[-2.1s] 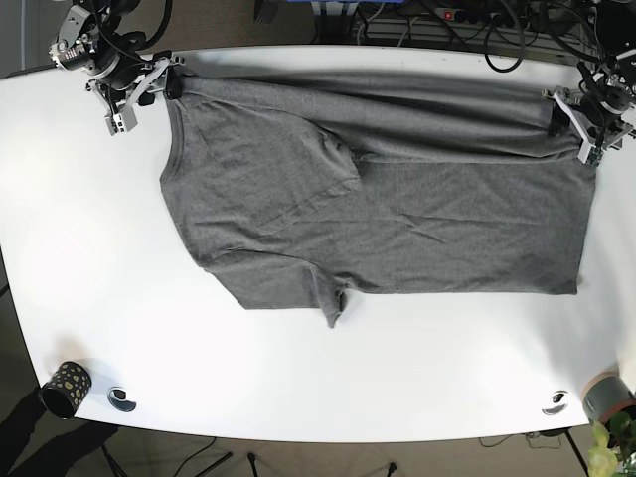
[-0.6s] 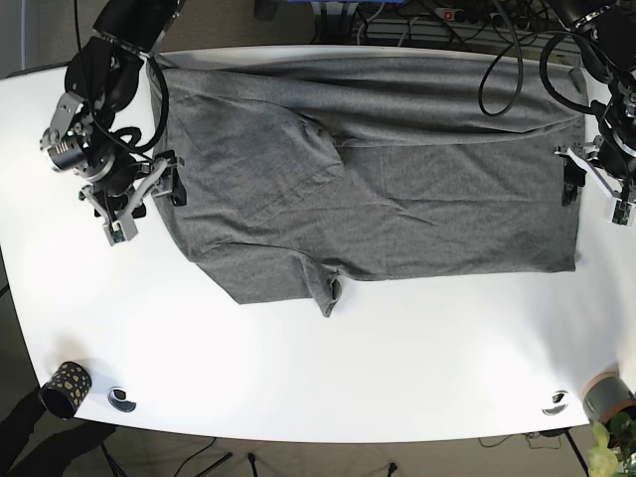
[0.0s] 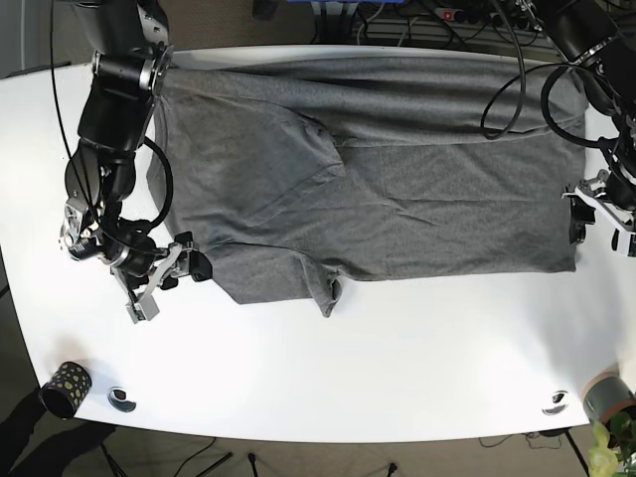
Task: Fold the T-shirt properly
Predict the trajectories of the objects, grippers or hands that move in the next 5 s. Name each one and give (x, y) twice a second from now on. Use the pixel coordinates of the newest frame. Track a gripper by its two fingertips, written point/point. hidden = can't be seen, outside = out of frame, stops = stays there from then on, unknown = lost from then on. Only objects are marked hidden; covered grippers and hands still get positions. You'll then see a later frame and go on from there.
gray T-shirt: (362, 174) (362, 174) (362, 174) (362, 174) (362, 174) (362, 174) (362, 177) (363, 184) (363, 176) (359, 150) (361, 137)
robot's left gripper: (615, 249)/(578, 244) (609, 249)/(571, 242) (620, 252)/(583, 249) (606, 272)/(574, 277) (583, 265)/(554, 273) (569, 270)/(551, 272) (559, 283)/(558, 283) (575, 294)/(574, 294) (576, 273)/(574, 273) (584, 236)/(583, 236) (593, 185)/(592, 184)
robot's right gripper: (203, 278)/(173, 284) (220, 277)/(192, 281) (245, 275)/(224, 278) (239, 273)/(238, 273) (240, 275)/(238, 275) (239, 278)/(238, 279) (229, 285)/(228, 286) (224, 296)/(222, 296) (205, 268)/(204, 269) (200, 211)/(198, 212) (218, 156)/(216, 157)

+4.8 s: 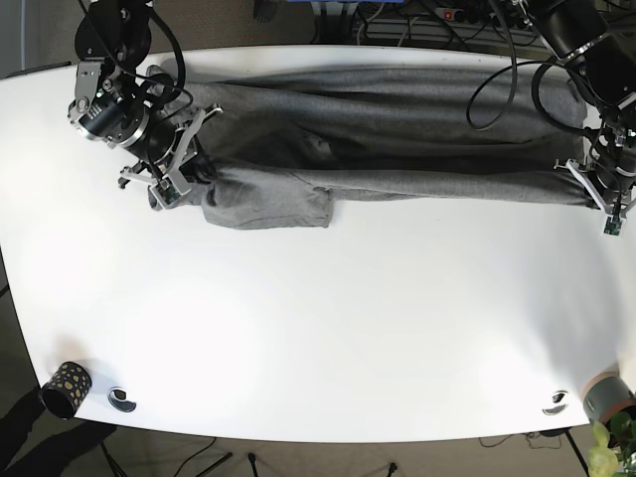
robot's left gripper: (595, 207)/(594, 207) (587, 158)/(585, 157) (601, 182)/(573, 173) (577, 192)/(549, 180) (568, 172)/(541, 159) (567, 172)/(541, 160) (567, 173)/(541, 161) (567, 173)/(541, 161) (568, 197)/(541, 185) (565, 186)/(537, 173) (554, 147)/(528, 134)
robot's right gripper: (208, 176)/(206, 177) (221, 141)/(217, 144) (226, 153)/(179, 172) (226, 206)/(187, 217) (238, 217)/(205, 222) (225, 217)/(224, 217) (206, 199)/(205, 200) (195, 152)/(193, 153) (188, 144)/(161, 150) (239, 135)/(204, 149) (245, 135)/(214, 145)

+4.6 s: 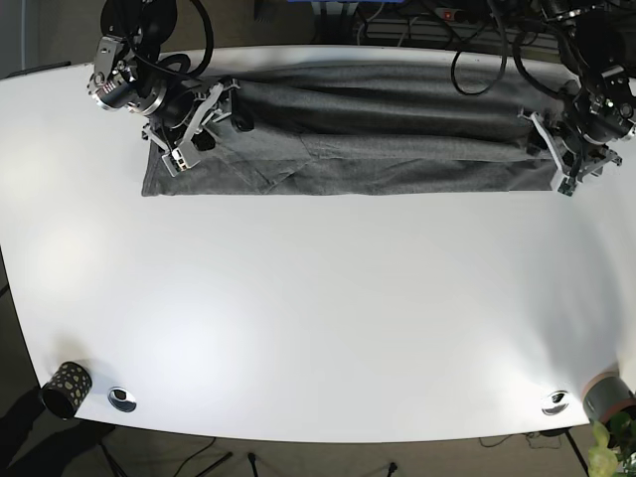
gray T-shirt: (359, 129) (357, 156) (356, 182) (356, 188) (356, 188) (356, 187) (349, 187) (323, 187) (305, 188) (302, 188) (300, 188)
robot's left gripper: (562, 170)/(534, 156) (553, 152)/(527, 140) (560, 210)/(534, 201) (600, 208)/(565, 204) (589, 194)/(558, 196) (578, 192)/(549, 195) (554, 206)/(549, 205) (458, 209)/(453, 206) (395, 214)/(390, 210) (381, 215)/(371, 208) (326, 228)/(302, 202)
robot's right gripper: (242, 131)/(208, 145) (245, 143)/(214, 154) (227, 183)/(197, 192) (226, 184)/(196, 193) (226, 183)/(195, 192) (227, 181)/(196, 191) (227, 179)/(197, 188) (227, 179)/(197, 188) (233, 179)/(202, 188) stops

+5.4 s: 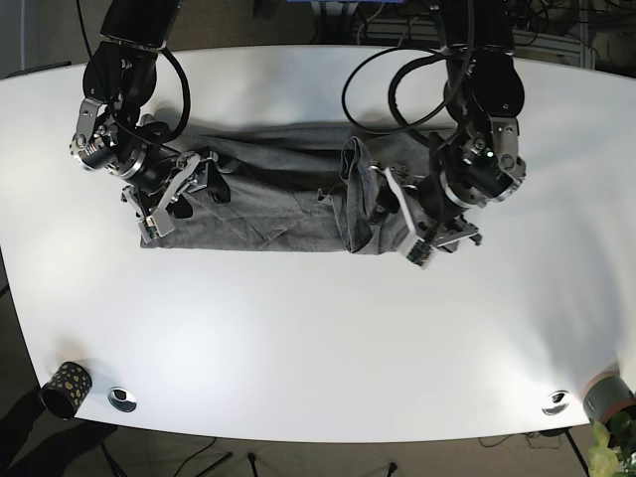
robot's left gripper: (409, 246)/(381, 227) (436, 220)/(435, 219) (444, 203)/(444, 202) (444, 194)/(444, 194) (442, 188)/(441, 188) (443, 191)/(442, 191) (444, 212)/(444, 212) (446, 216)/(446, 215) (446, 208)/(446, 207) (446, 208)/(445, 207) (445, 200)/(444, 199)
robot's right gripper: (224, 201)/(190, 213) (314, 205)/(282, 233) (390, 218)/(365, 252) (427, 183)/(409, 219) (384, 185)/(364, 218) (349, 178)/(330, 212) (292, 230)/(263, 258) (168, 243)/(143, 240) (139, 203)/(119, 194) (196, 203)/(173, 199) (191, 200)/(189, 200)

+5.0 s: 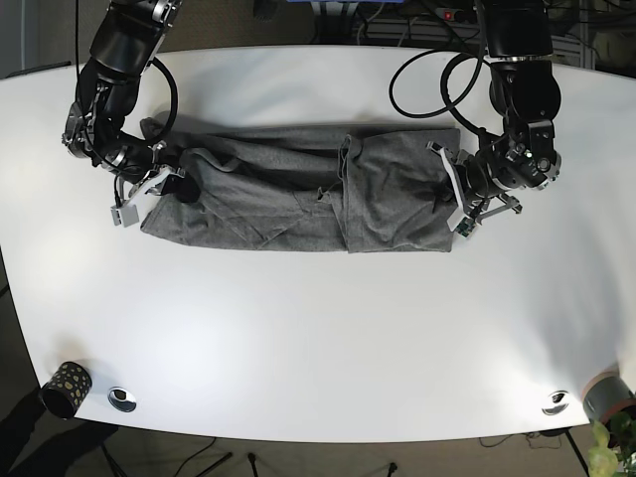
gray T-shirt: (303, 188) (294, 203) (280, 206) (286, 206) (292, 206) (294, 207) (293, 203) stops
robot's left gripper: (445, 200)/(444, 199) (430, 206)/(429, 205) (353, 189)/(353, 189) (345, 189)/(344, 188) (345, 189)/(344, 188) (363, 201)/(363, 201) (386, 219)/(386, 219) (437, 219)/(436, 218) (439, 208)/(438, 208) (433, 226)/(433, 226) (332, 242)/(331, 242)
robot's right gripper: (191, 200)/(189, 200) (185, 221)/(183, 222) (226, 238)/(223, 240) (270, 232)/(267, 234) (303, 204)/(293, 216) (324, 192)/(289, 235) (337, 157)/(305, 200) (284, 197)/(244, 228) (392, 225)/(359, 255) (300, 261)/(263, 287) (241, 271)/(229, 276)

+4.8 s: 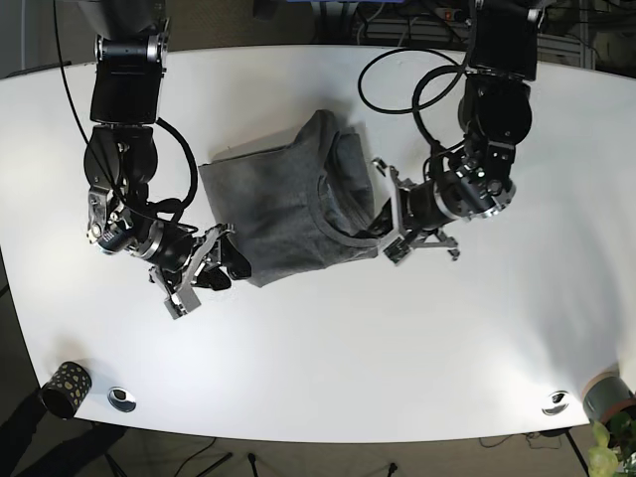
gray T-shirt: (293, 201) (305, 205) (316, 209) (316, 210) (316, 211) (333, 203) (357, 197) (402, 197) (403, 194) (428, 190) (539, 207)
robot's left gripper: (379, 236)/(379, 235) (324, 221)/(324, 221) (375, 229)/(374, 229) (394, 237)/(394, 237) (348, 183)/(348, 182) (380, 202)/(379, 201) (418, 256)/(418, 255) (397, 261)/(384, 247) (417, 242)/(384, 225) (423, 203)/(390, 189) (553, 203)/(524, 195)
robot's right gripper: (245, 277)/(225, 286) (250, 265)/(238, 268) (252, 252)/(241, 255) (249, 274)/(238, 280) (254, 266)/(243, 271) (255, 233)/(244, 240) (289, 184)/(277, 194) (350, 166)/(339, 177) (293, 197)/(281, 206) (278, 201)/(265, 209) (278, 210)/(265, 218)

